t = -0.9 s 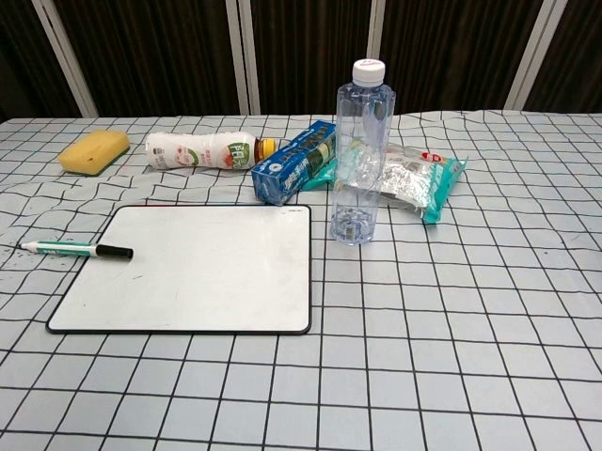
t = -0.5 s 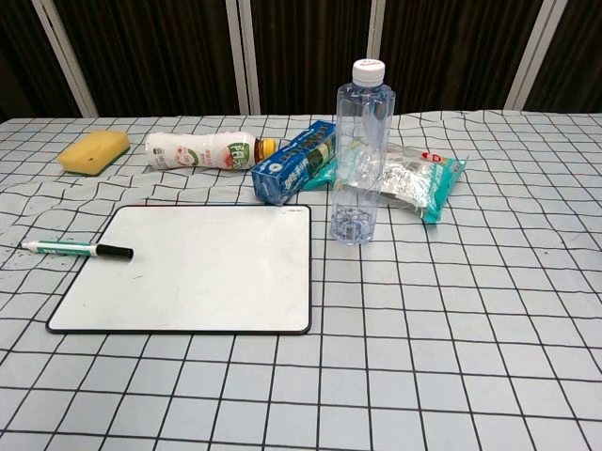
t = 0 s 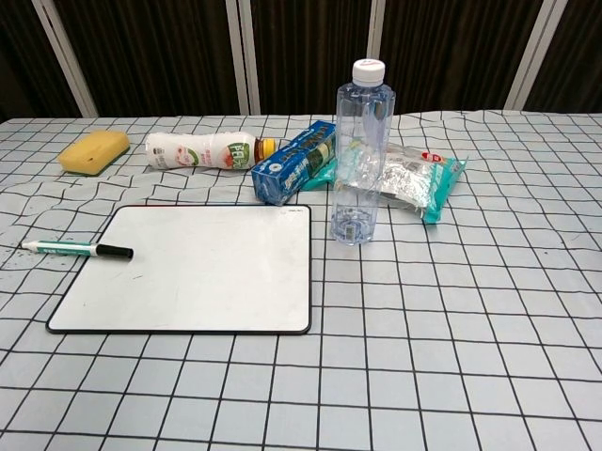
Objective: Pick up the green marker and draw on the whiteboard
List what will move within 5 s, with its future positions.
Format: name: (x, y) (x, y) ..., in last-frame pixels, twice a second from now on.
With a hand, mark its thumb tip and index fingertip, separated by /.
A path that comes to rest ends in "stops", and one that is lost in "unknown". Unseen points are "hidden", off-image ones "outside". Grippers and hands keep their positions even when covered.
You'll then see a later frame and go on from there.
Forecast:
green marker with black cap: (77, 249) (77, 249) (77, 249) (77, 249) (75, 243) (119, 192) (208, 192) (232, 207) (211, 204) (167, 152) (212, 178)
robot hand with orange thumb: outside outside (37, 251)/(50, 225) (64, 255)/(75, 234) (74, 251)/(79, 234) (119, 205)/(116, 184) (207, 206)/(202, 186) (231, 219)/(227, 200) (210, 215)/(208, 197) (167, 164)/(162, 145) (212, 191)/(207, 172)

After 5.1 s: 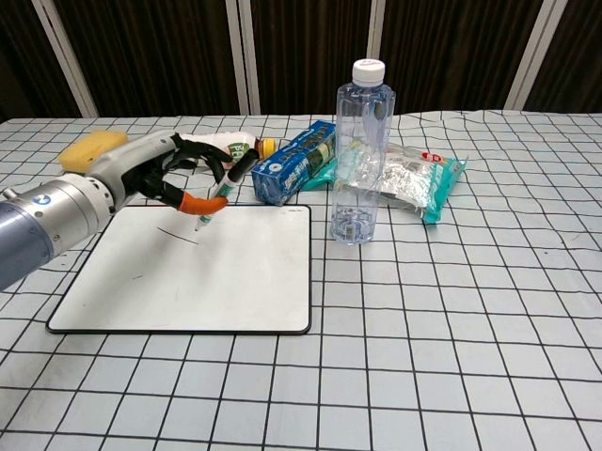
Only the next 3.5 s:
green marker with black cap: (226, 188) (250, 205) (226, 215) (164, 236) (119, 176) (64, 194) (39, 244) (51, 256)
robot hand with orange thumb: (226, 201)/(221, 182) (249, 218)/(245, 198) (226, 227)/(222, 209) (164, 247)/(160, 228) (121, 189)/(117, 167) (66, 206)/(67, 185) (30, 250)/(36, 216) (10, 245)/(39, 153)

